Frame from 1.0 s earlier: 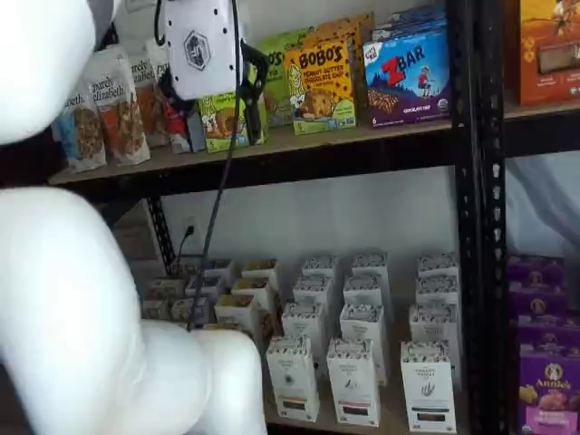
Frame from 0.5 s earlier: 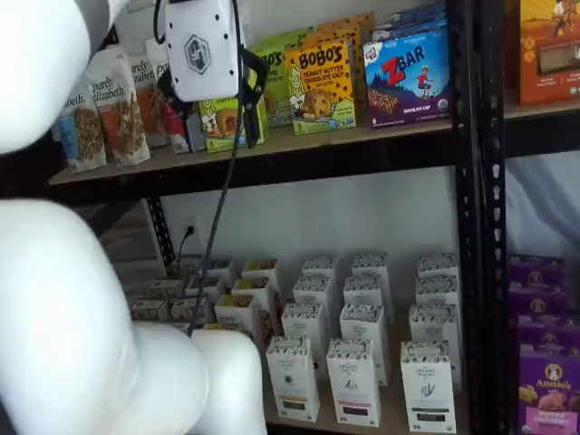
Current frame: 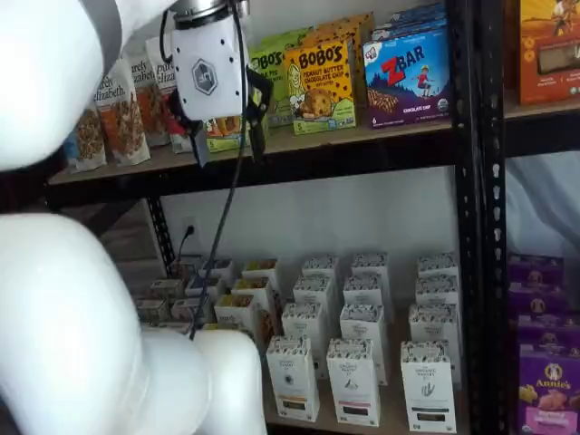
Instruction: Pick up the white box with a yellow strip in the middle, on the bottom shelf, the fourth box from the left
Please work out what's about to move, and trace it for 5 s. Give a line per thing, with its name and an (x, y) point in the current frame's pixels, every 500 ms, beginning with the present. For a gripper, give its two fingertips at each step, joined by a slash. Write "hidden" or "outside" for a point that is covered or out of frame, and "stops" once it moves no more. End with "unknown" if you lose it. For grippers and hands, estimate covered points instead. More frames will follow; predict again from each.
gripper: (206, 155)/(257, 150) (215, 183)/(263, 180) (217, 218)/(262, 217) (222, 244)/(264, 241) (230, 260)/(270, 256) (231, 267)/(269, 264) (230, 275)/(266, 272) (232, 289)/(267, 286) (237, 299)/(270, 297) (241, 309)/(273, 309) (245, 320)/(277, 321)

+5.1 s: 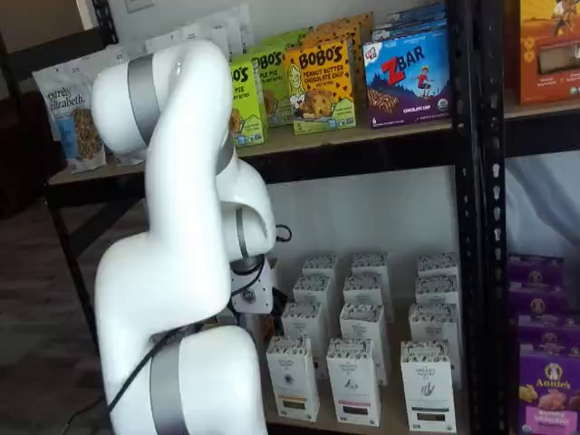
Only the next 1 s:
gripper: (246, 321)/(278, 322) (253, 330)/(284, 330) (258, 330)/(288, 330)

